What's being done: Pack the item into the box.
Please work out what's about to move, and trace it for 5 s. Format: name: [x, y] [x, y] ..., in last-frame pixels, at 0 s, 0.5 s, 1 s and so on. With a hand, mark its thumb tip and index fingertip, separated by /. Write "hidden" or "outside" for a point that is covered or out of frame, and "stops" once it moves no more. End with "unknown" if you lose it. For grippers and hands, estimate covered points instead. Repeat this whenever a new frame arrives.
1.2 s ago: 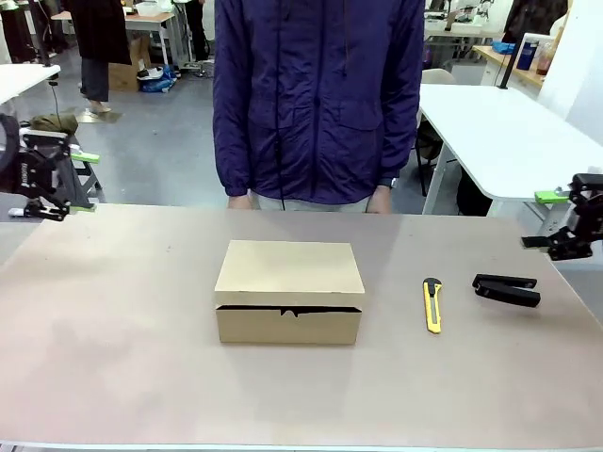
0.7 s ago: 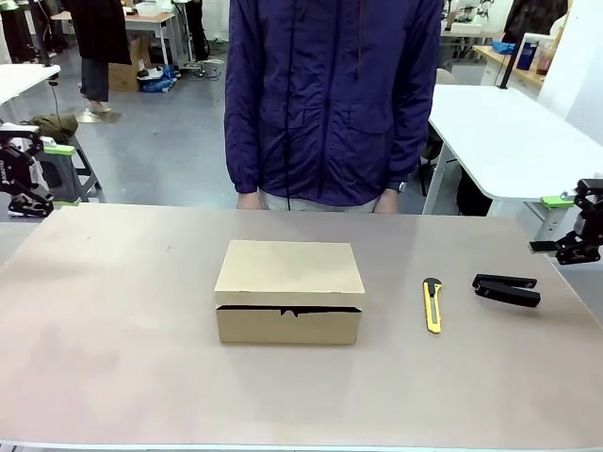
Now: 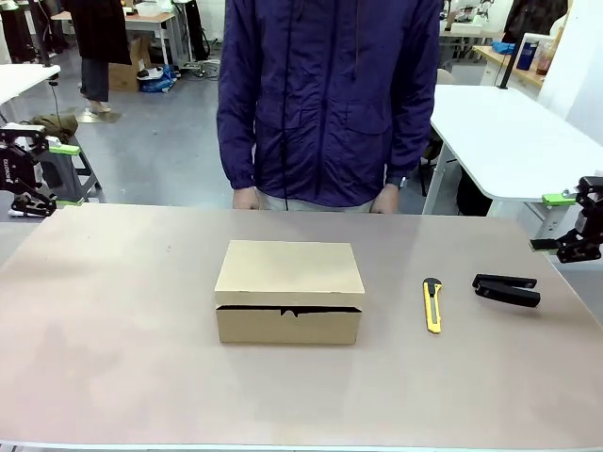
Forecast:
brown cardboard box: [289, 293] [285, 285] [280, 276] [281, 270] [292, 266] [297, 258] [297, 253] [298, 257] [297, 267] stops
hand on the left: [258, 212]/[252, 225] [271, 196]/[265, 208] [284, 179]/[278, 190] [276, 176]/[274, 192] [238, 191]/[246, 223] [244, 196]/[244, 224] [263, 211]/[254, 233] [263, 217]/[257, 238] [254, 206]/[255, 224] stops
hand on the right: [371, 215]/[379, 228] [372, 219]/[379, 242] [373, 223]/[379, 255] [362, 221]/[378, 259] [335, 210]/[375, 248] [340, 193]/[357, 224] [350, 186]/[345, 210] [348, 192]/[342, 216] [344, 207]/[336, 227] [341, 214]/[333, 232] [341, 215]/[333, 233]

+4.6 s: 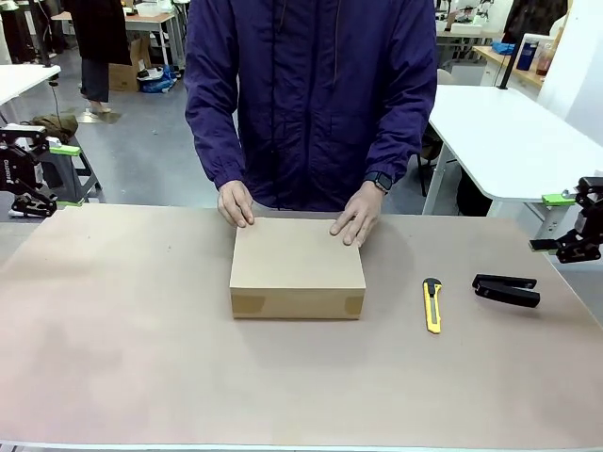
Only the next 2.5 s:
hand on the left: [252, 206]/[253, 223] [252, 206]/[253, 222] [252, 191]/[250, 203] [248, 188]/[244, 197] [237, 215]/[231, 225] outside
hand on the right: [341, 215]/[333, 233] [341, 216]/[333, 234] [337, 198]/[335, 214] [339, 193]/[343, 206] [353, 222]/[360, 233] [353, 225]/[361, 236]

